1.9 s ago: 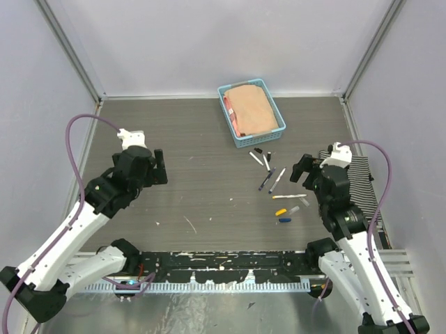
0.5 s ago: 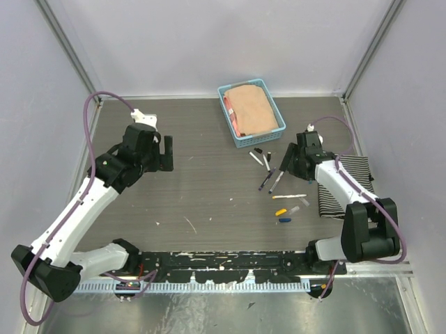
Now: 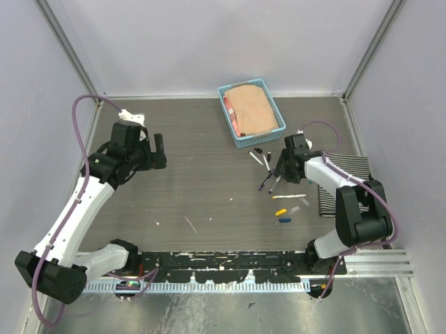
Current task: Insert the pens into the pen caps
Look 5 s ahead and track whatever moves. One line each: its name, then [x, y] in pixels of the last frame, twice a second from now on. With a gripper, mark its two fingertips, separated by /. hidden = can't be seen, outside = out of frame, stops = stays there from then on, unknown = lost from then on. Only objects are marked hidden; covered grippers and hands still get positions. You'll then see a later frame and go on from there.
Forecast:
white pen with blue end: [277, 180] [277, 180] [277, 180] [278, 181] [278, 181] [281, 176] [279, 174] [265, 176] [254, 175] [249, 174] [247, 173]
robot's left gripper: [140, 161]/[165, 159] [140, 161]/[165, 160] [139, 162]/[163, 160] [130, 163]/[154, 157] [131, 164]/[155, 157] [151, 162]/[175, 161] [203, 180]/[225, 189] [229, 186]/[248, 197] [237, 187]/[252, 195] [240, 187]/[250, 192] [243, 185]/[250, 189]
robot's right gripper: [277, 176]/[287, 180] [276, 176]/[285, 179] [275, 178]/[282, 180] [278, 178]/[282, 179] [279, 176]/[281, 177] [285, 169]/[287, 170] [283, 167]/[285, 168] [266, 174]/[267, 174] [251, 173]/[253, 174] [246, 172]/[248, 173] [245, 172]/[246, 173]

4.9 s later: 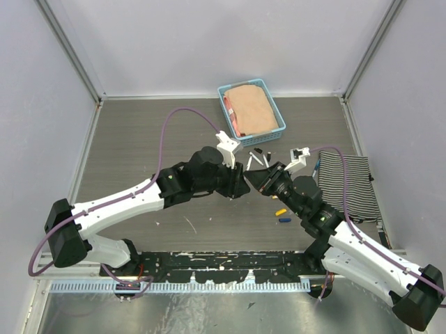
white pen with blue end: [247, 173] [247, 174] [242, 171] [230, 162] [218, 154] [206, 147] [196, 146] [199, 152] stops
robot's left gripper: [243, 185]/[250, 189] [244, 186]/[247, 187] [242, 187]/[242, 187] [229, 173]/[229, 173] [216, 166]/[216, 166] [202, 158]/[202, 158] [194, 156]/[194, 156] [197, 164]/[197, 164] stops
robot's right gripper: [245, 172]/[246, 173] [245, 172]/[246, 172] [243, 169]/[252, 173] [260, 163]/[276, 169] [270, 165]/[290, 169] [274, 161]/[295, 166] [293, 167]/[311, 175] [294, 185]/[311, 197] [296, 197]/[311, 213] [287, 205]/[301, 218] [290, 206]/[301, 217]

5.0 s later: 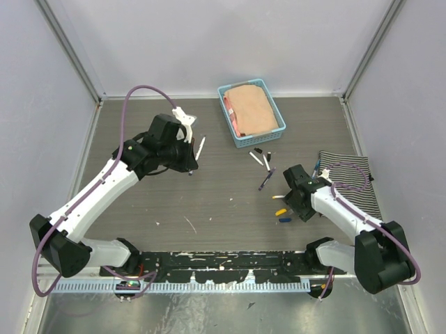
clear pen cap: [293, 210] [293, 210] [293, 210] [293, 210] [293, 210] [293, 210] [293, 210] [295, 206] [289, 193] [278, 174] [270, 164]
robot's left gripper: [195, 166]/[195, 166] [195, 166]/[195, 166] [195, 166]/[195, 166] [195, 166]/[195, 166] [195, 166]/[195, 166] [195, 166]/[195, 166] [195, 166]/[195, 166] [195, 165]/[195, 165] [192, 163]/[192, 163] [187, 159]/[187, 159] [203, 164]/[203, 164]
robot's right gripper: [290, 206]/[301, 217] [291, 205]/[301, 215] [293, 205]/[302, 213] [295, 205]/[301, 212] [294, 206]/[301, 212] [292, 205]/[299, 212] [295, 208]/[298, 211] [297, 205]/[300, 208] [295, 181]/[298, 183] [283, 166]/[286, 167] [270, 156]/[272, 157]

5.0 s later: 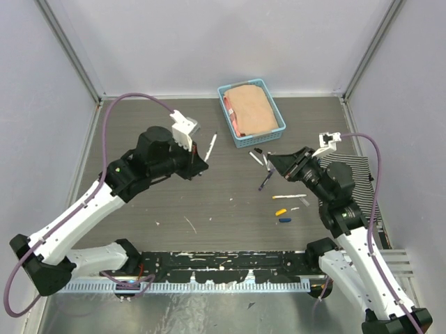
white pen with blue end: [208, 154] [242, 153] [239, 161] stops
clear pen cap: [269, 164] [270, 148] [273, 137] [265, 135] [259, 134] [259, 135] [258, 137] [256, 139] [254, 142] [255, 141] [257, 141]
robot's left gripper: [206, 165]/[206, 165] [240, 161]/[240, 161] [236, 169]/[236, 169] stops
robot's right gripper: [270, 156]/[273, 156] [273, 139]/[275, 139] [277, 128]/[278, 127] [265, 127]/[266, 126] [262, 128]/[263, 127] [262, 129]/[263, 128] [261, 130]/[262, 129] [258, 134]/[259, 133] [255, 138]/[256, 137] [258, 142]/[267, 140] [268, 127]/[280, 129]

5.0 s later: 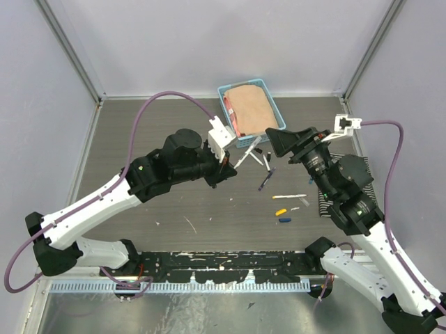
clear pen cap: [257, 141] [256, 143] [263, 144] [286, 143] [290, 172] [294, 201] [294, 205] [294, 205] [293, 205] hidden hidden
robot's right gripper: [267, 128]/[280, 130] [260, 134]/[269, 136] [253, 136]/[256, 136] [286, 131]/[289, 132] [288, 183]/[292, 184] [295, 199]/[299, 200] [295, 201]/[299, 202] [292, 194]/[298, 196] [283, 202]/[292, 207] [289, 215]/[295, 222] [286, 215]/[292, 221]

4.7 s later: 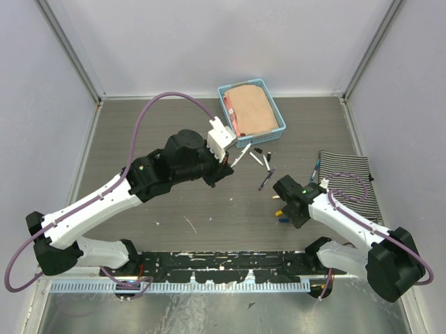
white pen with blue end: [236, 162] [236, 162] [236, 162] [236, 162] [228, 156] [221, 150] [220, 150] [220, 150] [220, 150] [219, 149] [207, 141]
dark blue pen cap: [284, 220] [284, 220] [284, 221] [286, 218] [268, 213] [249, 213] [242, 219] hidden hidden hidden hidden
robot's left gripper: [232, 169]/[232, 169] [232, 169]/[232, 169] [232, 169]/[232, 169] [232, 169]/[232, 169] [226, 162]/[226, 162] [219, 156]/[219, 156] [219, 156]/[219, 156] [219, 156]/[219, 156] [219, 156]/[219, 156] [219, 156]/[219, 156] [204, 144]/[204, 144]
robot's right gripper: [289, 217]/[295, 223] [285, 215]/[290, 221] [285, 218]/[290, 223] [289, 218]/[291, 220] [277, 202]/[280, 204] [243, 210]/[247, 210] [236, 216]/[245, 214] [242, 225]/[251, 222] [238, 223]/[246, 220] [240, 220]/[243, 218] [228, 219]/[230, 216]

